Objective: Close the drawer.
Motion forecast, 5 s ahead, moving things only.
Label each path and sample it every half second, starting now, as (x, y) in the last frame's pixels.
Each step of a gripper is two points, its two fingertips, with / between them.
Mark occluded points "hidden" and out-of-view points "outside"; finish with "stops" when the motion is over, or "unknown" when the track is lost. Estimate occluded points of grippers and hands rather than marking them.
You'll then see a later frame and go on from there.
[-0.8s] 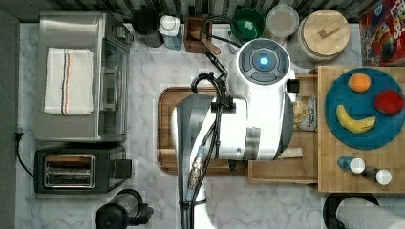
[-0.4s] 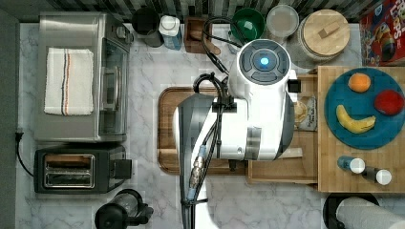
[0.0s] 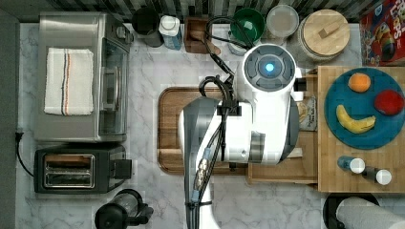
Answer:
wooden drawer with black handle: (282, 128) (282, 128) (282, 128) (282, 128) (282, 128) (282, 128) (282, 128) (282, 128) (287, 128) (299, 128) (318, 128)
bag of potato chips: (290, 114) (290, 114) (290, 114) (290, 114) (290, 114) (290, 114) (290, 114) (290, 114) (296, 114) (304, 114) hidden
small cream-colored bar: (285, 153) (285, 153) (285, 153) (285, 153) (285, 153) (285, 153) (285, 153) (285, 153) (289, 153) (297, 153) hidden
gripper: (251, 104)/(242, 97) (258, 105)/(229, 98) (245, 111)/(224, 111) (238, 106)/(232, 106) (227, 89)/(221, 89) (214, 123)/(209, 123) (217, 137)/(212, 137) (221, 126)/(216, 126) (235, 124)/(230, 124) (244, 123)/(240, 124) (258, 120)/(254, 121)

